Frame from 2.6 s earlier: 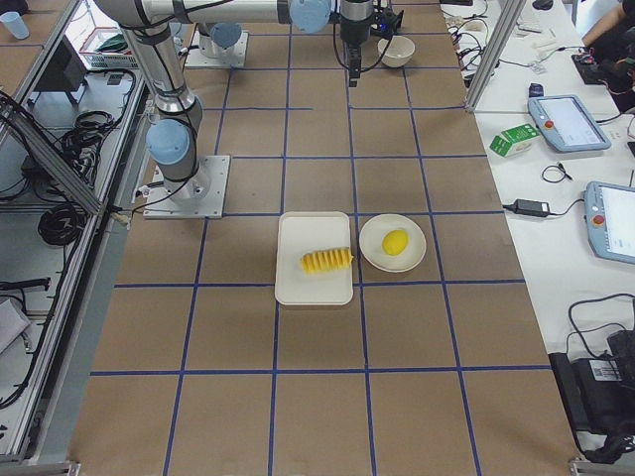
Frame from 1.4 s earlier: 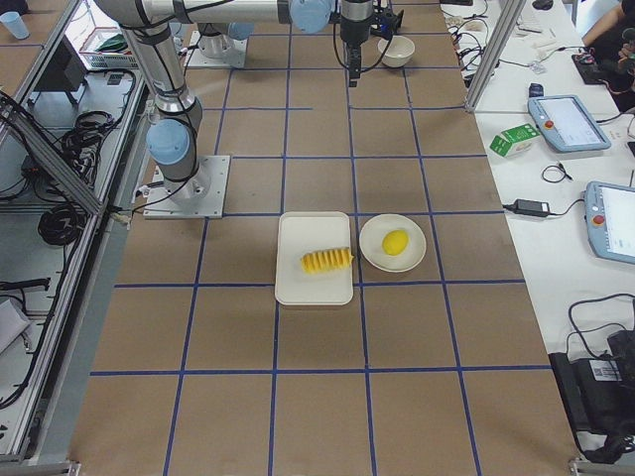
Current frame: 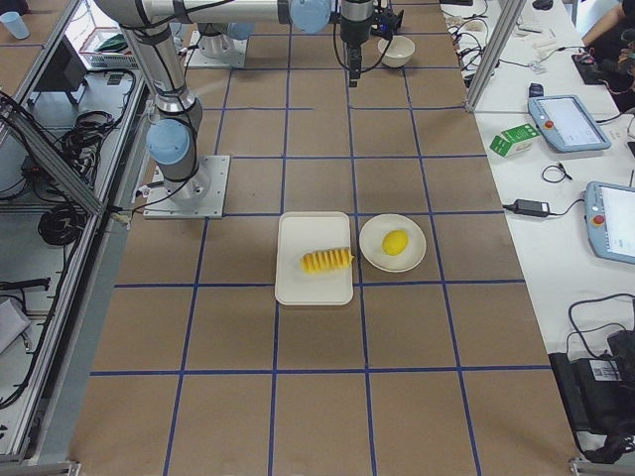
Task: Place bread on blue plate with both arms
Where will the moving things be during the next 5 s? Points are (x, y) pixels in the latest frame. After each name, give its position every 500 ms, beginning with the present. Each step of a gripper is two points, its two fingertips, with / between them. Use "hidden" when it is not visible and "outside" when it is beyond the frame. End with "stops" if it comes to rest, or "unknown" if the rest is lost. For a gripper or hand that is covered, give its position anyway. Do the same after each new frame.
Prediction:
blue plate: hidden hidden hidden hidden hidden hidden hidden (369, 29) (366, 46) (361, 75) (357, 96)
robot's left gripper: outside outside outside outside outside outside outside outside (361, 38)/(361, 38) (355, 68)/(355, 68) (352, 80)/(352, 80)
robot's right gripper: (351, 66)/(353, 86) (351, 66)/(353, 86) (351, 66)/(353, 86) (351, 66)/(353, 86) (351, 66)/(353, 86) (351, 66)/(353, 87) (353, 74)/(354, 95) (346, 132)/(347, 156) (329, 193)/(328, 219) (328, 226)/(328, 252) (331, 239)/(333, 265)

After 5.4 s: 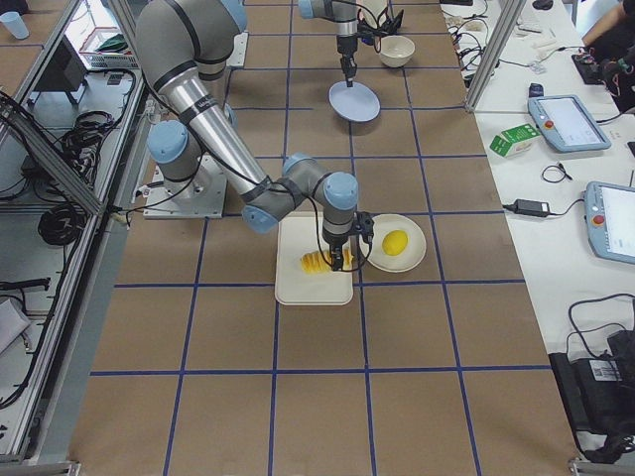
ridged yellow bread: (326, 261) (326, 262) (330, 258) (335, 248) (351, 211) (361, 156) (363, 96) (356, 98) (352, 104) (349, 110) (348, 114)
robot's left gripper: (350, 83)/(350, 83) (347, 84)/(347, 84) (344, 85)/(345, 86) (351, 71)/(358, 76) (366, 26)/(373, 34) outside outside outside outside stops
robot's right gripper: (331, 244)/(335, 270) (332, 250)/(336, 273) (334, 259)/(335, 270) (344, 243)/(345, 246) (362, 205)/(363, 208) (367, 155)/(368, 157) (370, 94)/(370, 97) (361, 96)/(362, 97) (357, 103)/(357, 106) (353, 101)/(354, 114) (365, 89)/(366, 105)

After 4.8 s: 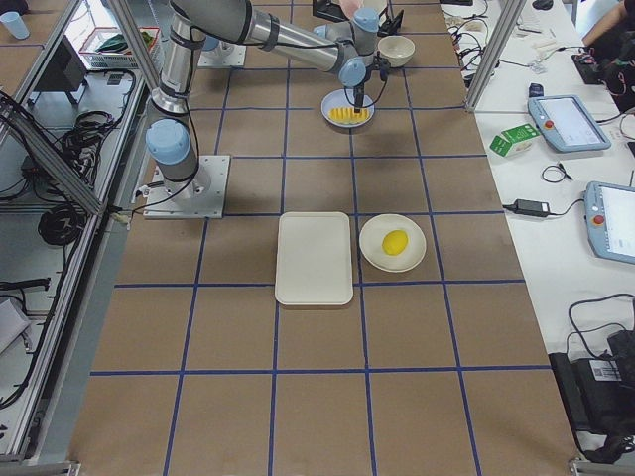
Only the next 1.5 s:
robot's right gripper: (359, 94)/(359, 110) (361, 79)/(363, 97) (339, 71)/(340, 89) (342, 68)/(343, 86)

